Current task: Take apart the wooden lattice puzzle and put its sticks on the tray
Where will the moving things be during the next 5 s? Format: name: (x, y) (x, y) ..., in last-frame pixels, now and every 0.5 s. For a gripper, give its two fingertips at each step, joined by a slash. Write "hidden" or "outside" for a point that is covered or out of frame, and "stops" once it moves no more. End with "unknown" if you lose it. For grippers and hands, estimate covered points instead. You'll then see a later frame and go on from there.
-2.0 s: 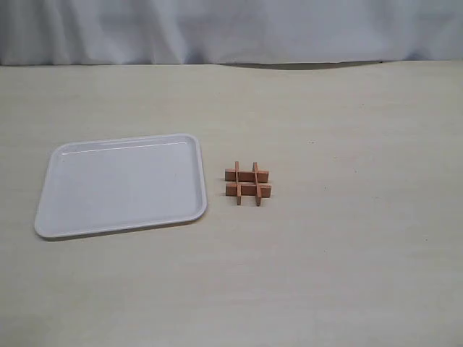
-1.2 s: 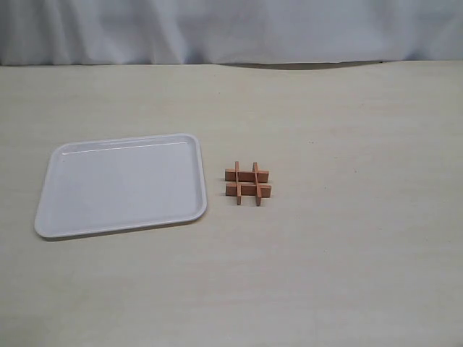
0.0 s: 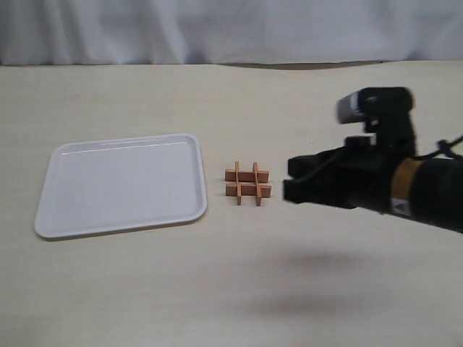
notched wooden stick: (257, 184) (257, 184) (257, 184) (254, 183) (251, 170) (227, 157) (164, 169) (143, 177) stops
robot's right gripper: (293, 163)/(295, 162) (258, 207)/(260, 206) (245, 206)/(267, 199) (251, 207)/(260, 204) (262, 204)/(266, 202) (239, 161)/(244, 160) (126, 186)/(130, 183) (126, 174)/(162, 147) (229, 223)/(260, 196) (244, 211)/(275, 194) (233, 209)/(255, 200)

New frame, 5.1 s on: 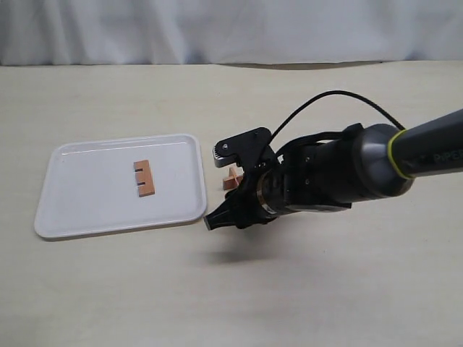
notched wooden stick: (239, 189) (237, 186) (178, 141) (100, 159) (92, 190) (87, 193) stops
robot's right gripper: (230, 211)/(252, 201) (244, 201)/(248, 200) (185, 141)/(189, 140) (100, 179)/(104, 178) (70, 179)/(115, 175) (124, 118)/(168, 93) (327, 125)/(358, 88) (279, 190)/(293, 156) (264, 212)/(272, 180) (266, 207)/(272, 183) (258, 201)/(262, 186)

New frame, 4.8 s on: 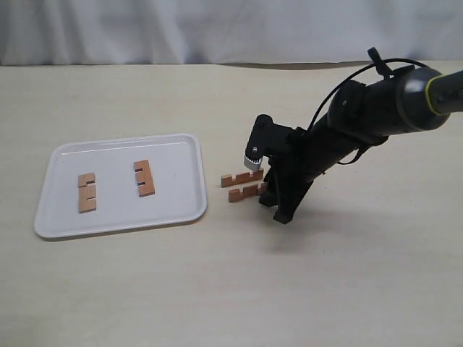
notched wooden stick: (250, 192) (243, 183) (237, 176) hidden hidden hidden (111, 208) stops
notched wooden stick: (242, 178) (242, 177) (242, 176) (242, 176) (242, 176) (242, 176) (242, 176) (242, 176) (242, 176) (235, 169) (200, 133)
robot's right gripper: (263, 205)/(268, 185) (259, 195)/(260, 192) (237, 179)/(238, 175) (133, 169)/(135, 164) (102, 203)/(112, 162) (109, 145)/(135, 106) (260, 109)/(284, 82) (176, 162)/(195, 143) (256, 188)/(268, 163) (254, 184)/(255, 181) (213, 148)/(214, 145)

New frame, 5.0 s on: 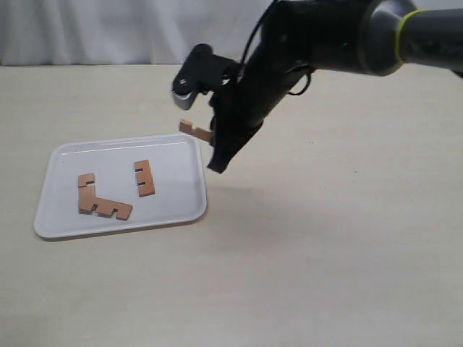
notched wooden stick: (200, 133) hidden hidden (167, 163) stops
robot's right gripper: (213, 148)/(214, 145) (178, 171)/(180, 163) (166, 190)/(182, 151) (219, 183)/(221, 181) (362, 167)/(365, 167) outside outside outside outside outside outside

